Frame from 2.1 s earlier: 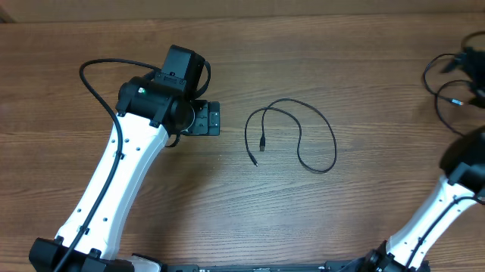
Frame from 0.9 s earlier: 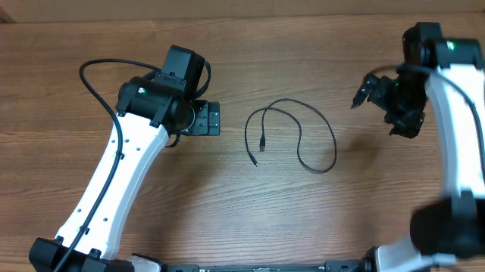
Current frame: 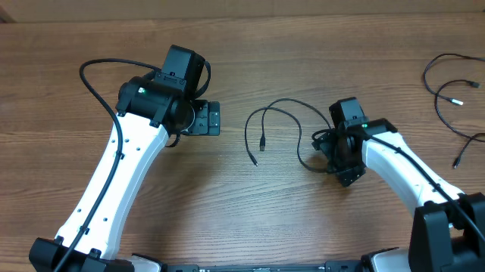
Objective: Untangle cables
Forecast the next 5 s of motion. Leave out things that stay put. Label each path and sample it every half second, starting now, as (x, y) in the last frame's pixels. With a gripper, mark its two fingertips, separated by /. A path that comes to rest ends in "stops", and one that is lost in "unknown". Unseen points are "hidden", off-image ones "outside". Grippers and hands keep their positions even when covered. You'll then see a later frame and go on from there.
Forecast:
black USB cable: (291, 134) (291, 134) (291, 134) (290, 133) (287, 129) (289, 119) (361, 92) (406, 70) (411, 57) (413, 64) (416, 76)
robot's right gripper: (321, 152)/(339, 177) (319, 157)/(335, 179) (322, 161)/(332, 177) (324, 163)/(328, 170) (324, 163)/(324, 163) (338, 131)/(338, 131) (418, 41)/(418, 41) outside outside (446, 20)/(446, 20) (421, 44)/(425, 50)

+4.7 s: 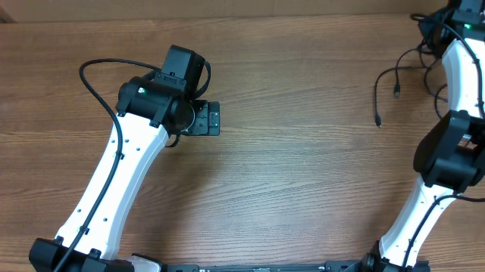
black USB cable: (415, 72) (417, 79) (418, 82) stops
robot's left gripper: (171, 123)/(213, 123) (171, 123)/(213, 123) (171, 123)/(213, 123) (171, 123)/(213, 123) (171, 123)/(213, 123) (171, 123)/(213, 123) (171, 123)/(213, 123) (171, 123)/(213, 123) (164, 113)/(208, 112) (163, 113)/(206, 113) (145, 125)/(185, 129)
robot's right gripper: (436, 33)/(436, 33) (408, 37)/(428, 63) (416, 41)/(441, 66) (447, 14)/(483, 47) (382, 35)/(421, 63) (373, 35)/(411, 63) stops

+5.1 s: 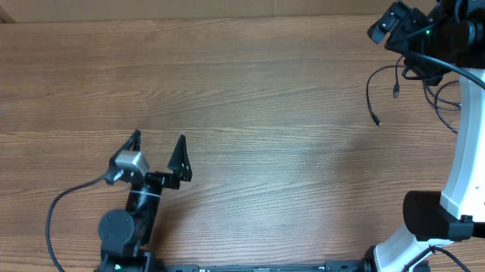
robot's left gripper: (142, 131)/(183, 135) (133, 156)/(172, 154) (129, 161)/(167, 156) stops
robot's right gripper: (373, 35)/(410, 63) (373, 35)/(410, 63) (373, 35)/(410, 64) (373, 35)/(410, 63) (373, 35)/(410, 64) (374, 19)/(411, 46) (362, 59)/(395, 80) (380, 83)/(410, 97) (376, 117)/(407, 126) (369, 136)/(399, 145) (365, 146)/(400, 155)

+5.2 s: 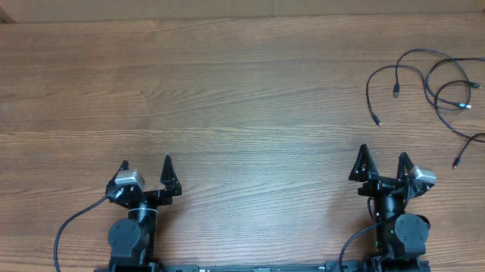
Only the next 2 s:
robot's right gripper: (365, 147)/(401, 154) (351, 151)/(392, 151) stops

